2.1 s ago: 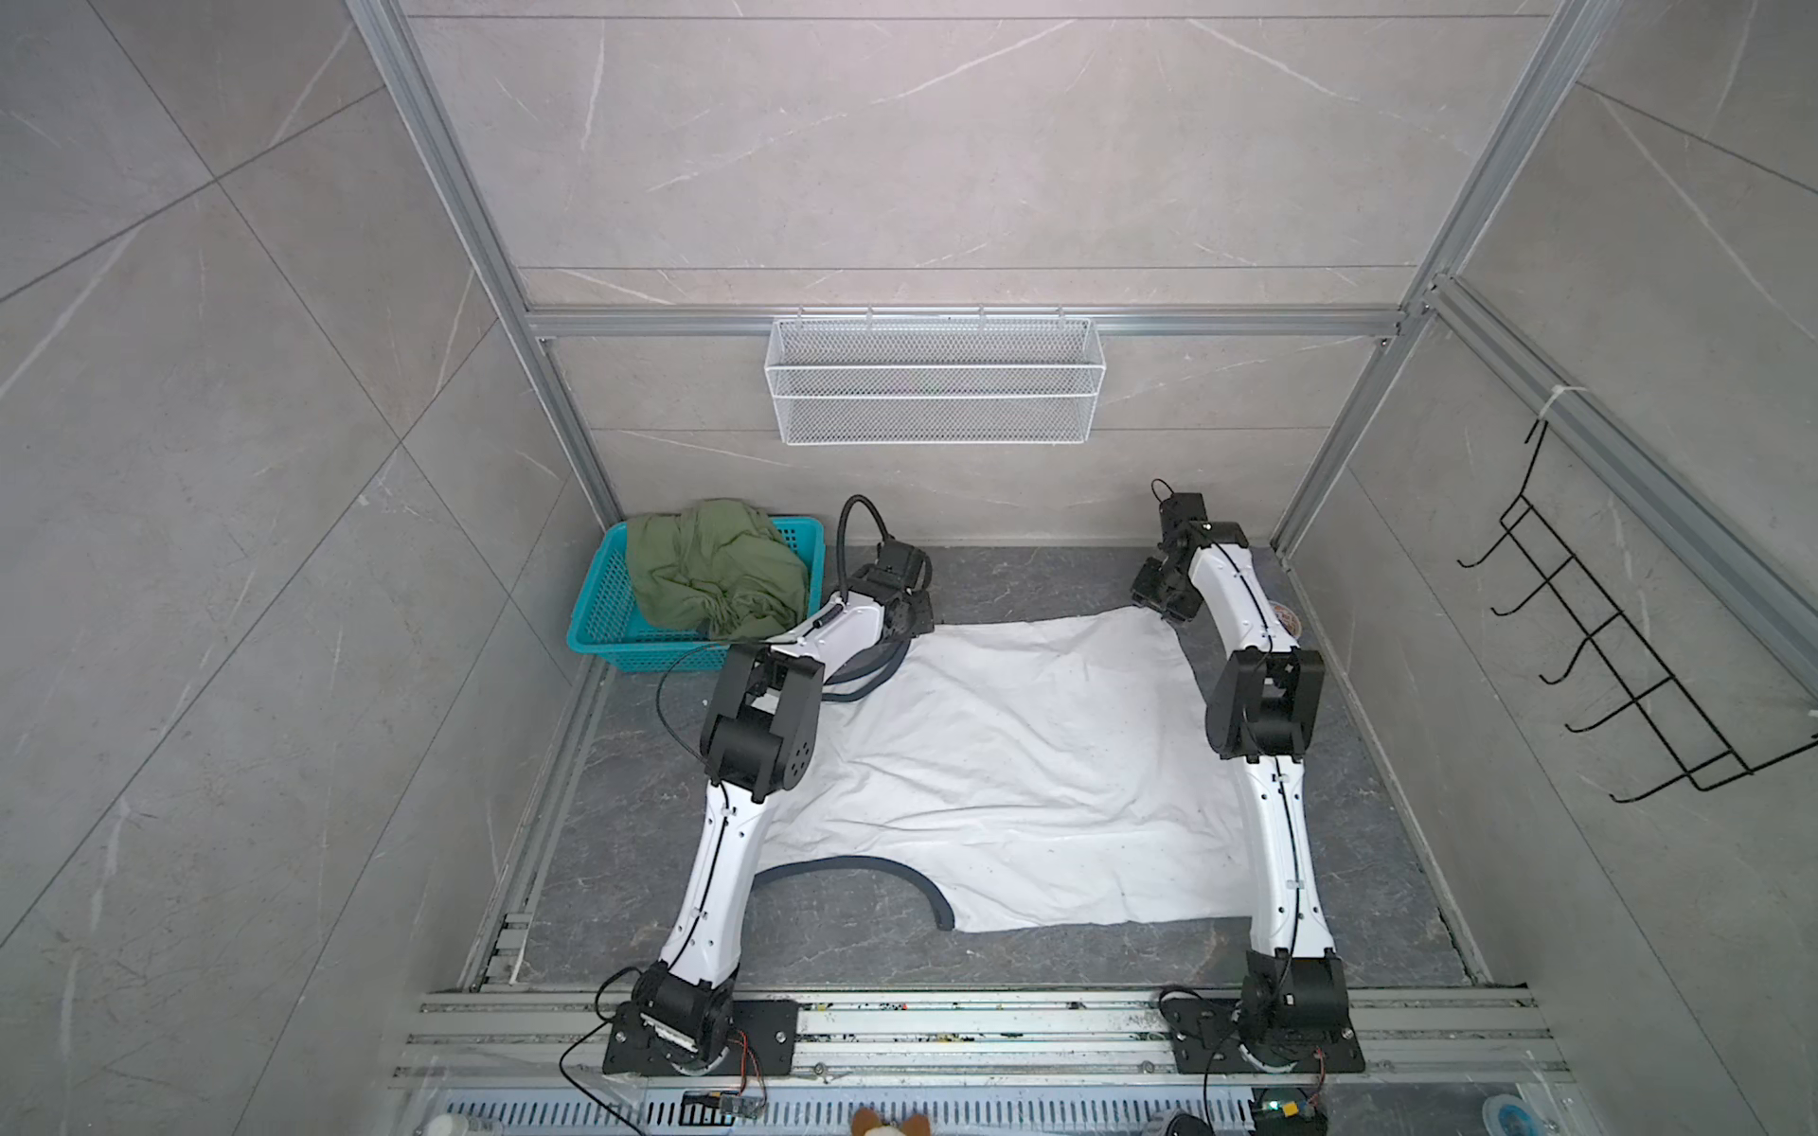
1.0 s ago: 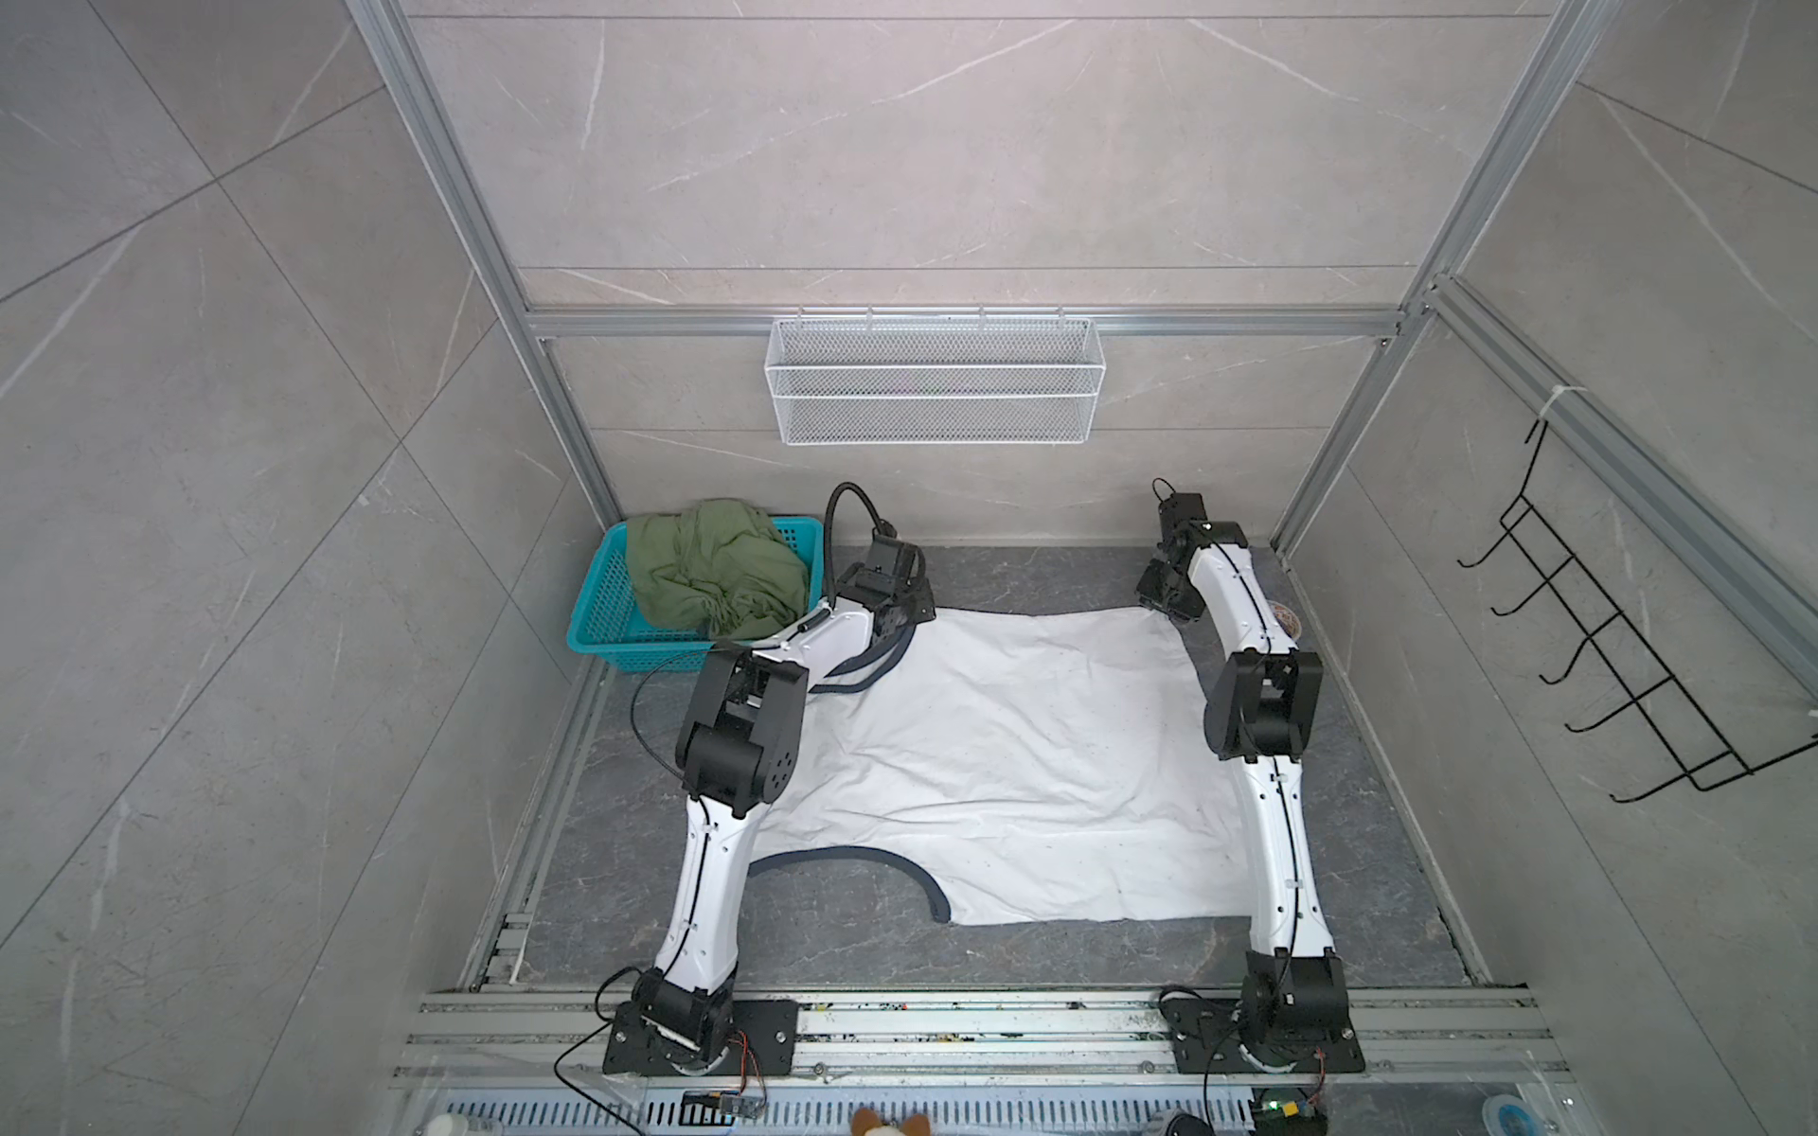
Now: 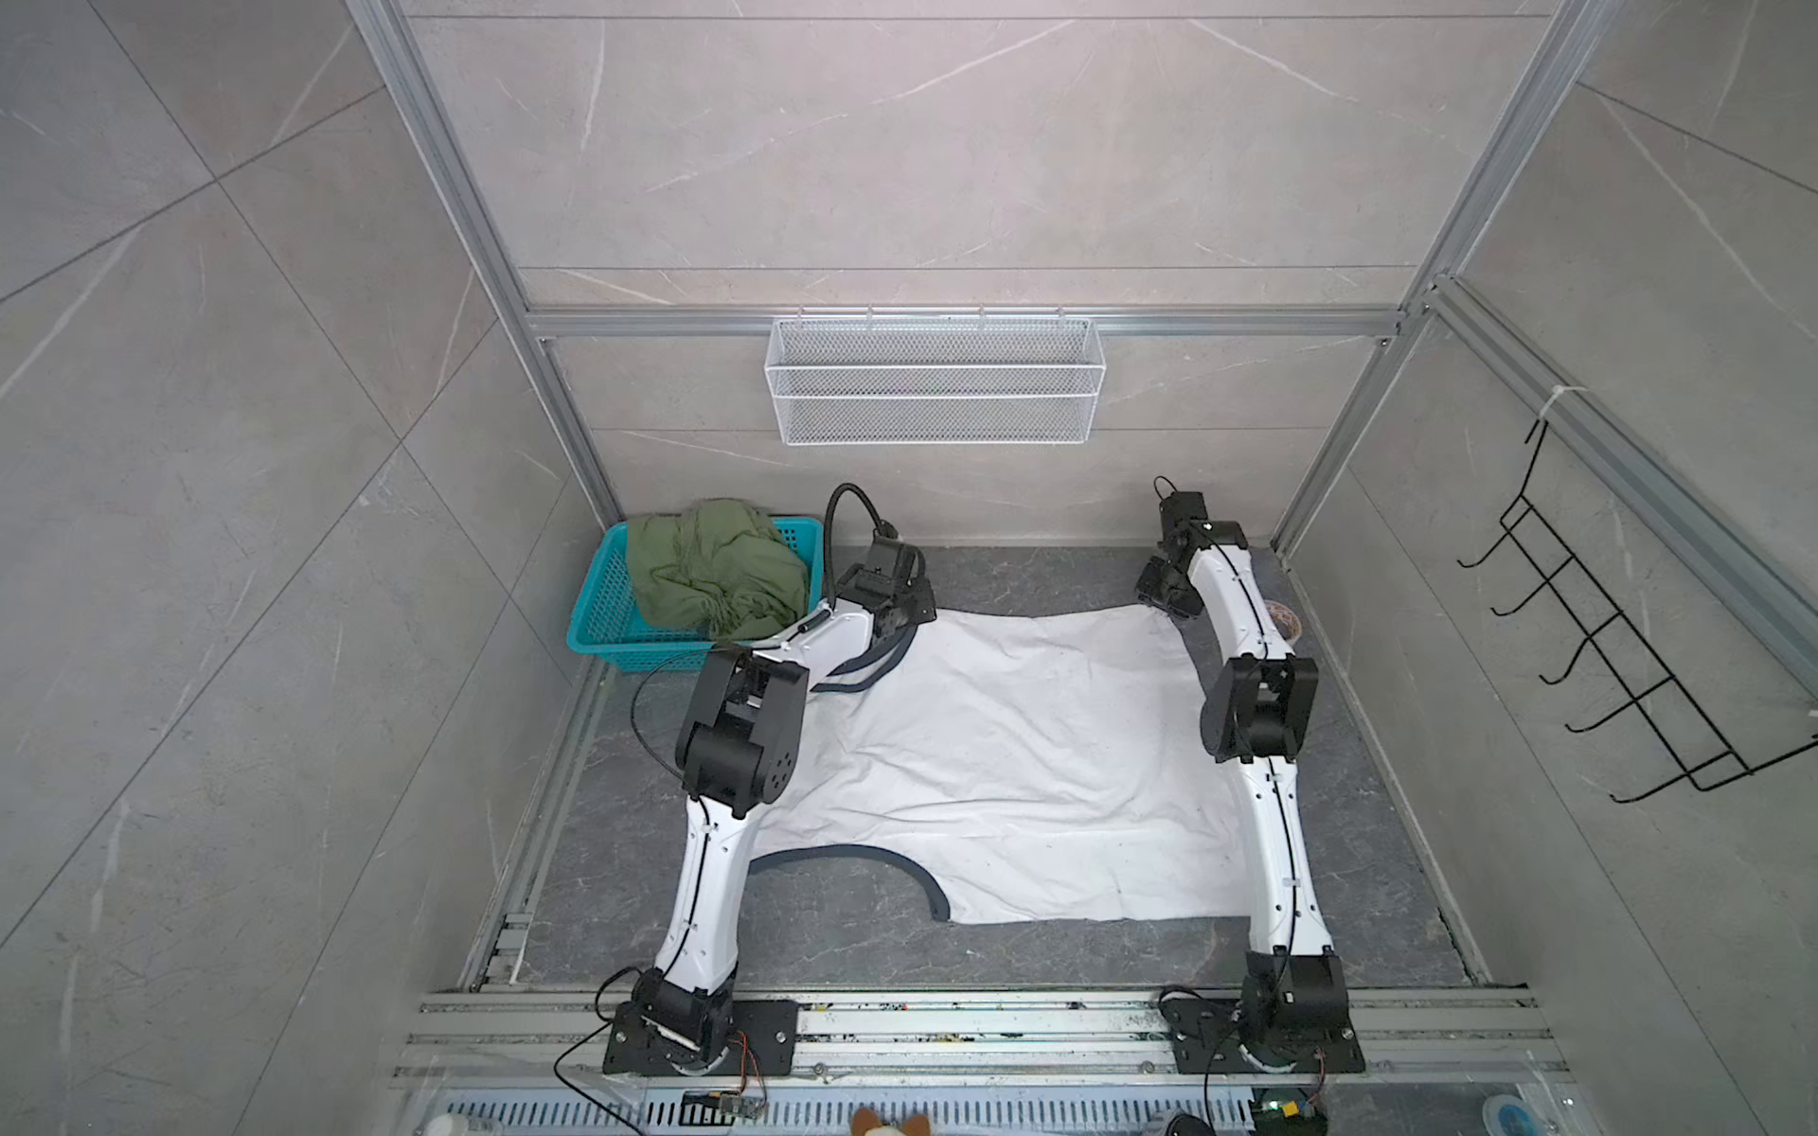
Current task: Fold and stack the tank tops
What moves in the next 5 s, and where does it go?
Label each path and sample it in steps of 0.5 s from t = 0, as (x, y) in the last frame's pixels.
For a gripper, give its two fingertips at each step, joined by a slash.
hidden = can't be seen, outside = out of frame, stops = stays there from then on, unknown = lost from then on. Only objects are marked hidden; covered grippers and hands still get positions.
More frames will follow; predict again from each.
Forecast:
robot's left gripper: (917, 593)/(919, 593) (916, 597)/(918, 596) (915, 596)/(917, 595) (916, 624)/(918, 624) (932, 670)/(933, 670) (921, 713)/(924, 713) (922, 726)/(938, 727) (916, 701)/(950, 700) (915, 744)/(949, 741) (920, 748)/(942, 747) (930, 744)/(931, 744)
robot's right gripper: (1152, 602)/(1171, 611) (1161, 609)/(1164, 611) (1171, 612)/(1173, 613) (1175, 636)/(1176, 637) (1195, 648)/(1196, 650) (1204, 689)/(1205, 690) (1209, 676)/(1234, 701) (1203, 687)/(1236, 722) (1191, 698)/(1219, 734) (1197, 712)/(1211, 729) (1205, 717)/(1211, 724)

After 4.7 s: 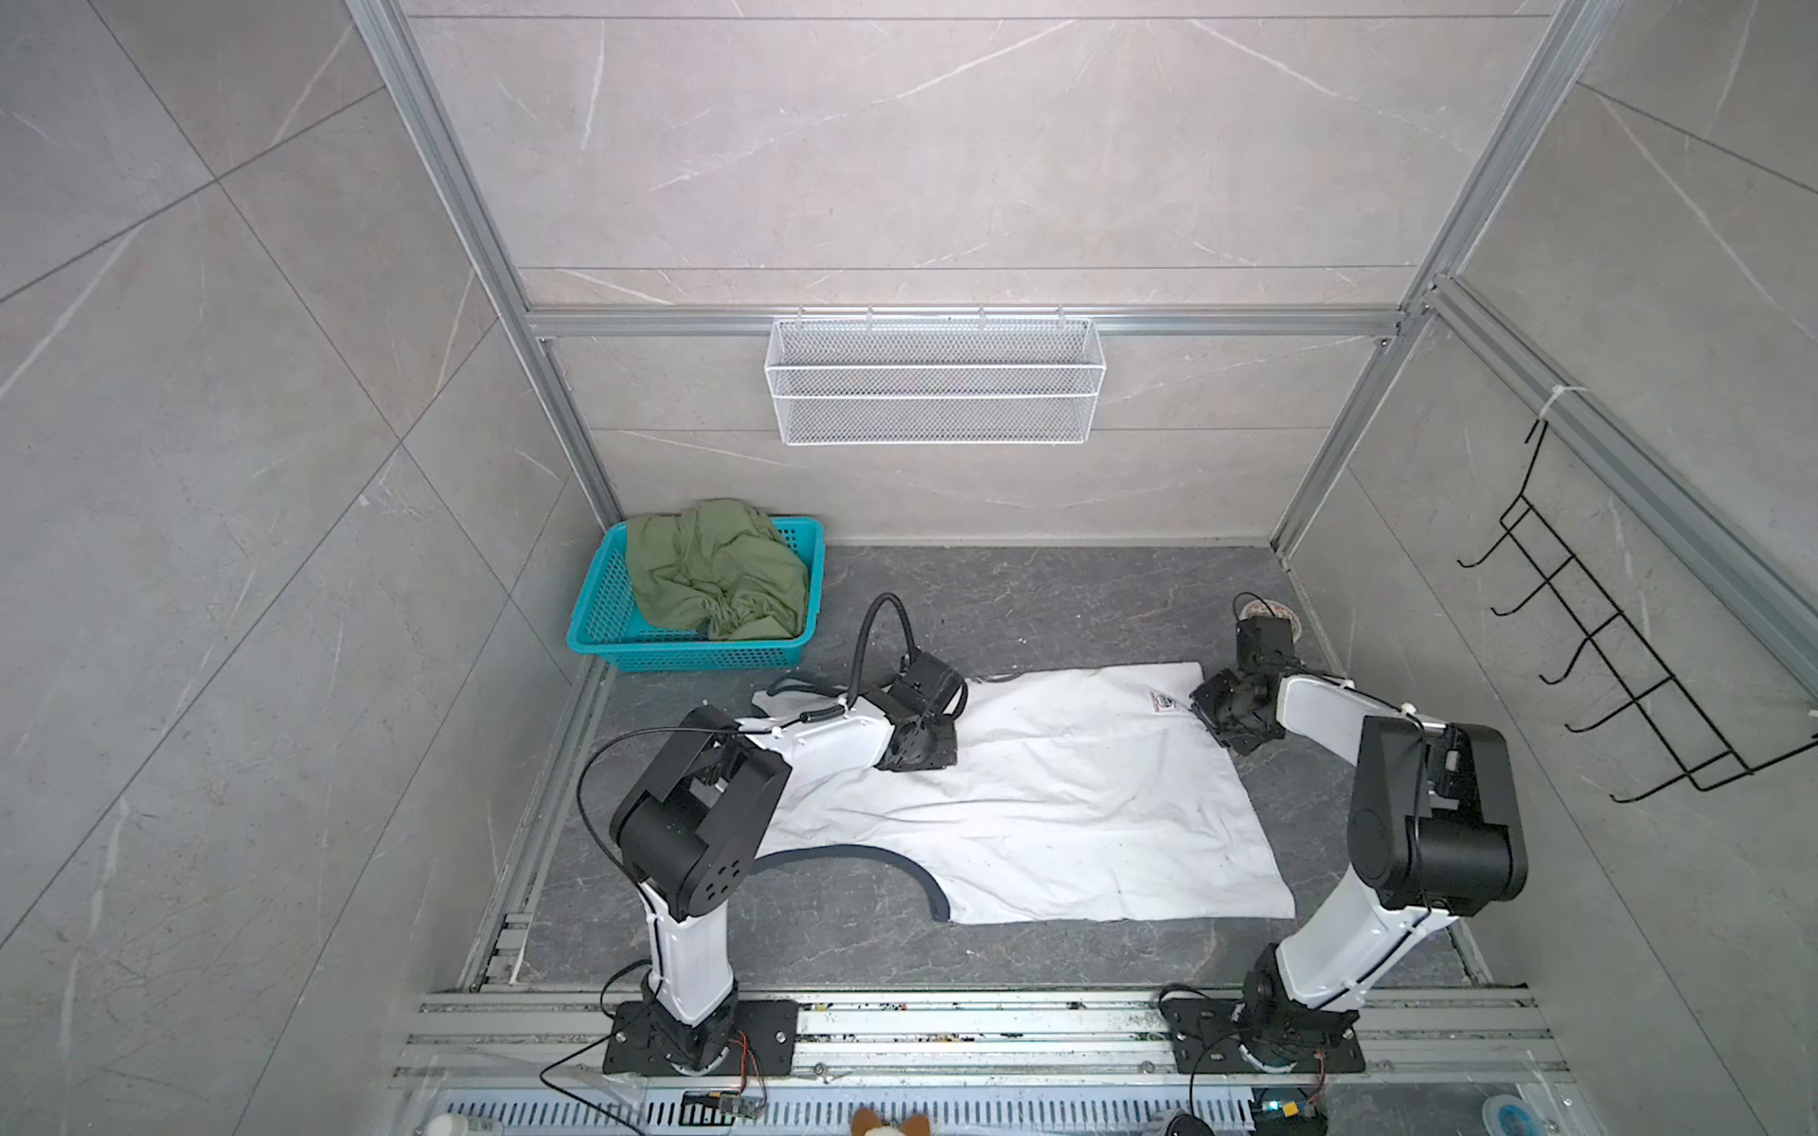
robot's left gripper: (923, 747)/(938, 746) (930, 743)/(931, 743) (927, 731)/(928, 731) (923, 742)/(924, 742) (914, 744)/(926, 743) (937, 698)/(969, 697) (938, 737)/(971, 735) (962, 749)/(998, 750) (798, 699)/(838, 684) (792, 707)/(833, 691) (800, 698)/(813, 693)
robot's right gripper: (1201, 715)/(1210, 726) (1207, 718)/(1211, 723) (1225, 713)/(1226, 714) (1222, 728)/(1228, 735) (1221, 729)/(1239, 750) (1171, 668)/(1200, 696) (1168, 694)/(1192, 724) (1211, 700)/(1235, 731) (1167, 682)/(1198, 708) stops

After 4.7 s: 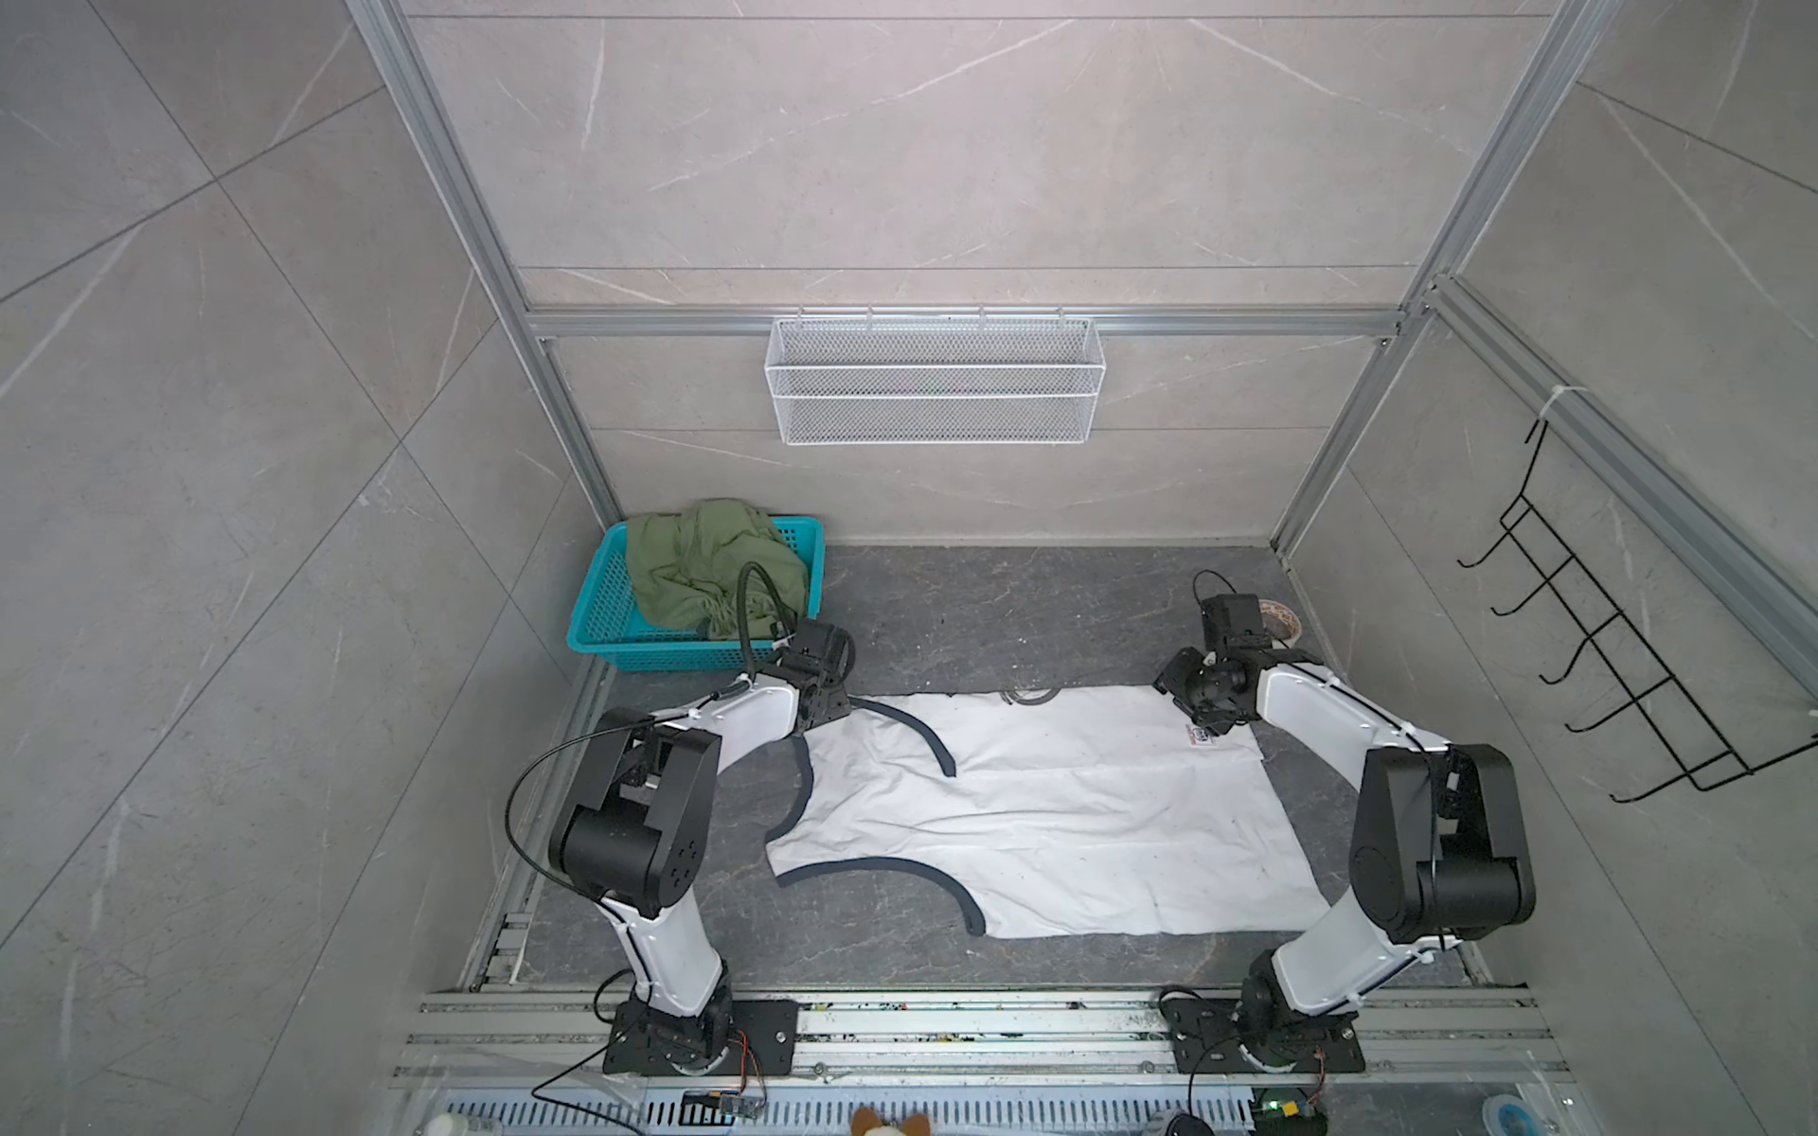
robot's left gripper: (794, 707)/(827, 694) (803, 699)/(804, 699) (776, 726)/(776, 726) (755, 734)/(771, 724) (752, 721)/(782, 699) (770, 723)/(782, 715) (765, 722)/(766, 722) (753, 757)/(770, 744) (747, 714)/(799, 684) (897, 721)/(949, 710) (909, 681)/(957, 670)
robot's right gripper: (1162, 684)/(1193, 710) (1162, 685)/(1193, 711) (1184, 711)/(1214, 739) (1191, 717)/(1219, 745) (1195, 714)/(1224, 744) (1195, 716)/(1224, 745) (1198, 719)/(1227, 747) (1201, 722)/(1231, 751) (1194, 692)/(1229, 721) (1144, 714)/(1180, 742) (1147, 689)/(1179, 718)

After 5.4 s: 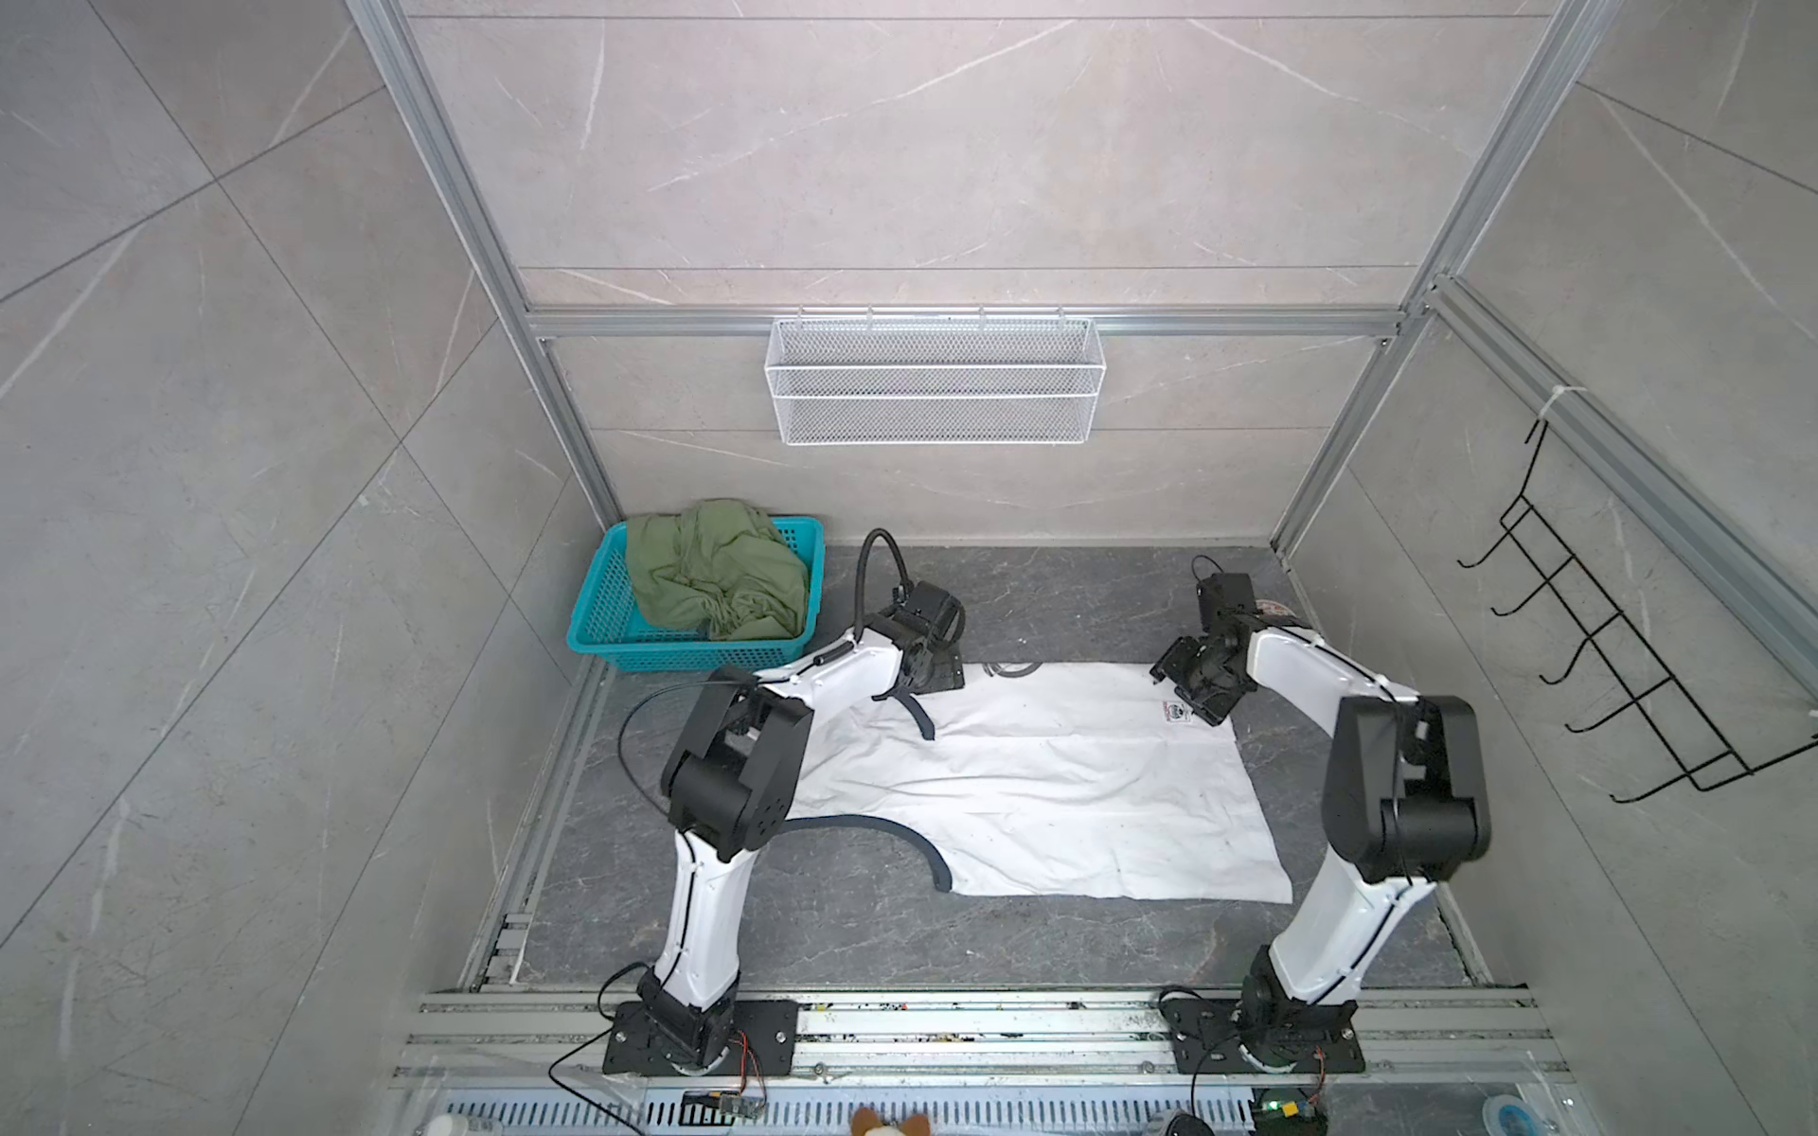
white tank top with dark trim: (1023, 775) (1023, 775) (1023, 775) (1023, 775) (1023, 775) (1023, 775) (1019, 774) (1015, 763) (1009, 747) (1004, 741) (1000, 736)
robot's left gripper: (898, 675)/(952, 667) (931, 802)/(982, 822) (930, 872)/(968, 888) (943, 880)/(964, 888) (947, 876)/(959, 880) (949, 873)/(958, 876) (949, 872)/(956, 874) (952, 857)/(956, 858) (951, 781)/(954, 781) (942, 747)/(954, 746) (915, 732)/(964, 735)
robot's right gripper: (1158, 679)/(1193, 708) (1189, 759)/(1233, 789) (1241, 831)/(1279, 872) (1235, 861)/(1263, 899) (1236, 860)/(1260, 893) (1252, 876)/(1275, 909) (1244, 880)/(1258, 900) (1264, 870)/(1265, 871) (1249, 782)/(1250, 783) (1213, 726)/(1214, 727) (1221, 714)/(1244, 730)

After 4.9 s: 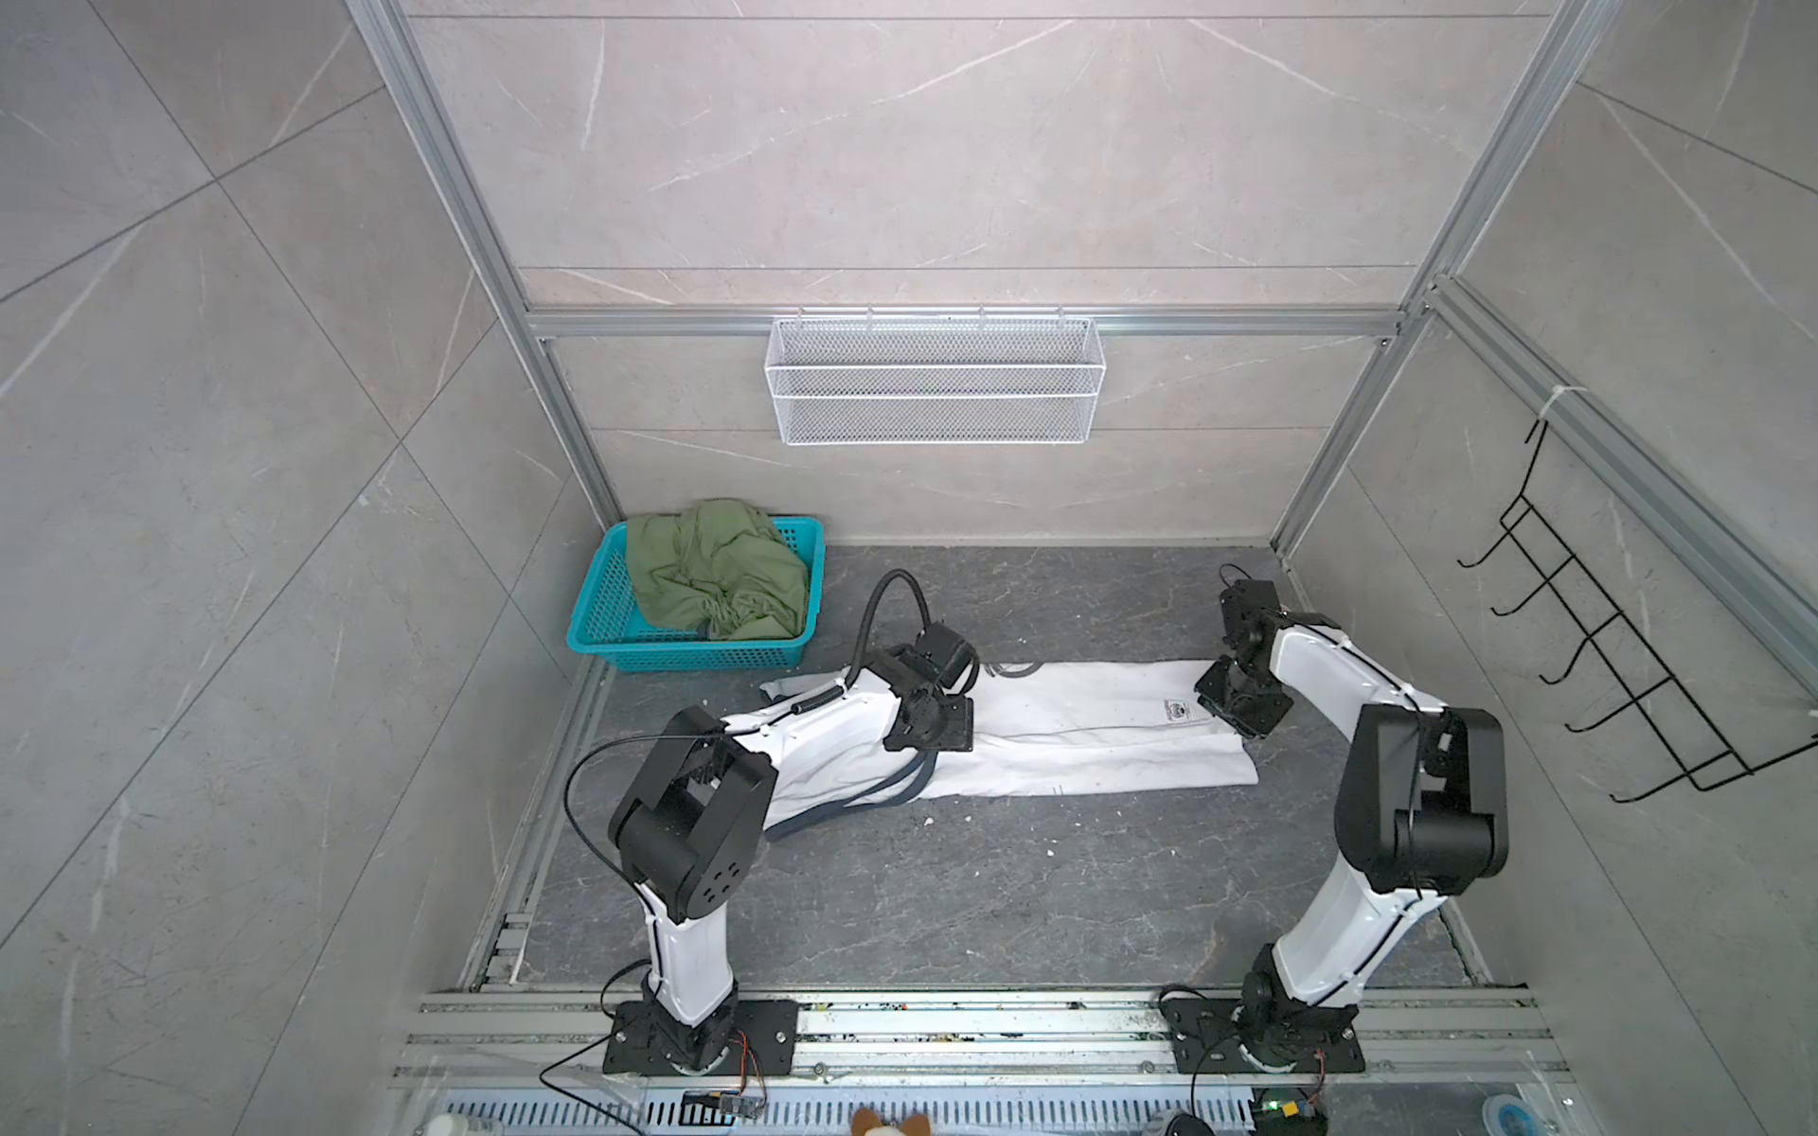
robot's left gripper: (919, 732)/(965, 732) (916, 734)/(969, 745) (914, 726)/(962, 738) (931, 719)/(957, 725) (945, 722)/(953, 724) (961, 796)/(964, 797) (961, 831)/(964, 832) (955, 765)/(960, 766) (939, 753)/(963, 754) (939, 735)/(971, 739) (927, 747)/(954, 748)
robot's right gripper: (1217, 714)/(1239, 730) (1211, 718)/(1236, 736) (1199, 716)/(1229, 741) (1201, 720)/(1224, 740) (1216, 721)/(1219, 723) (1251, 784)/(1253, 785) (1249, 813)/(1251, 815) (1228, 748)/(1231, 751) (1209, 728)/(1231, 745) (1199, 704)/(1228, 721) (1209, 752)/(1232, 771)

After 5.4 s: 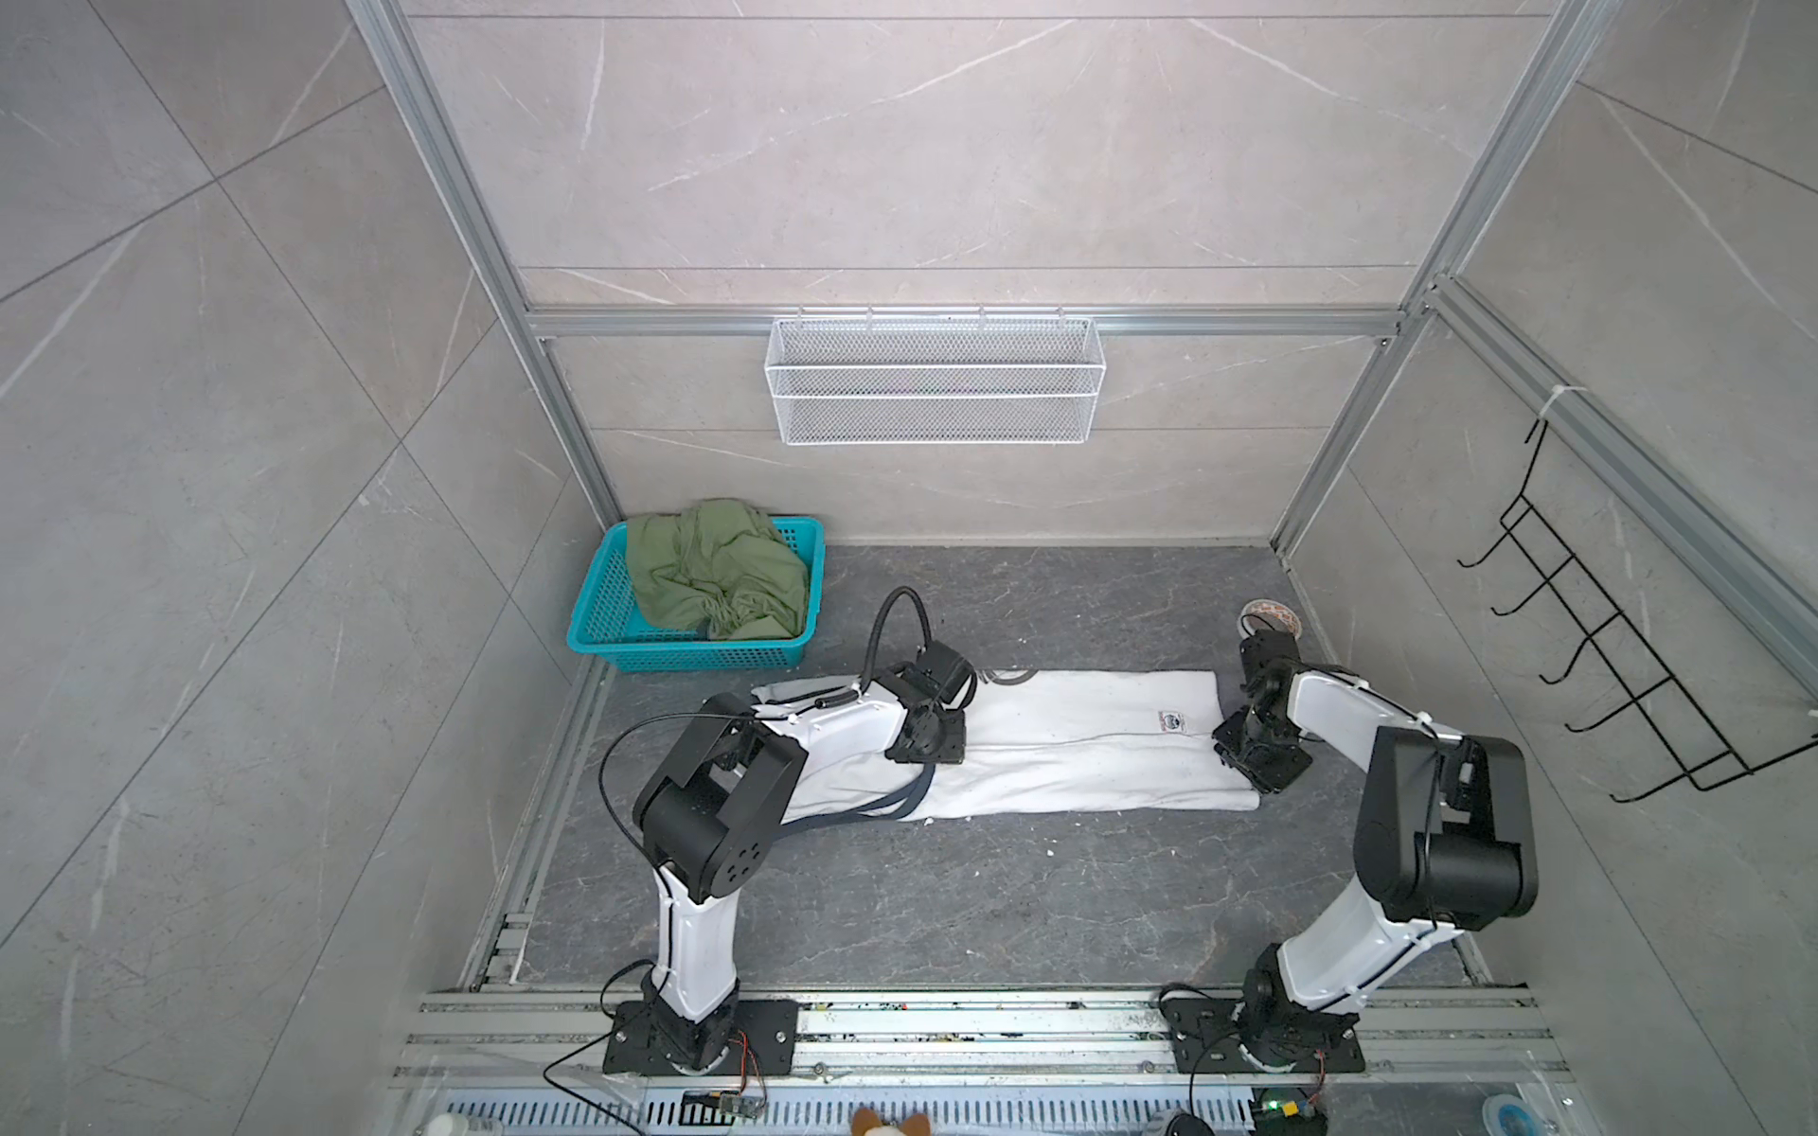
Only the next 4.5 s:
robot's left gripper: (923, 743)/(954, 743) (840, 759)/(887, 753) (728, 855)/(762, 829) (738, 842)/(759, 821) (750, 795)/(752, 792) (749, 800)/(753, 793) (752, 791)/(754, 787) (751, 807)/(754, 802) stops
robot's right gripper: (1235, 765)/(1258, 786) (1199, 720)/(1227, 737) (1189, 725)/(1218, 741) (1185, 724)/(1212, 740) (1184, 728)/(1211, 743) (1169, 728)/(1196, 741) (952, 710)/(979, 705) (899, 746)/(925, 736) (916, 752)/(922, 749) (927, 737)/(927, 737)

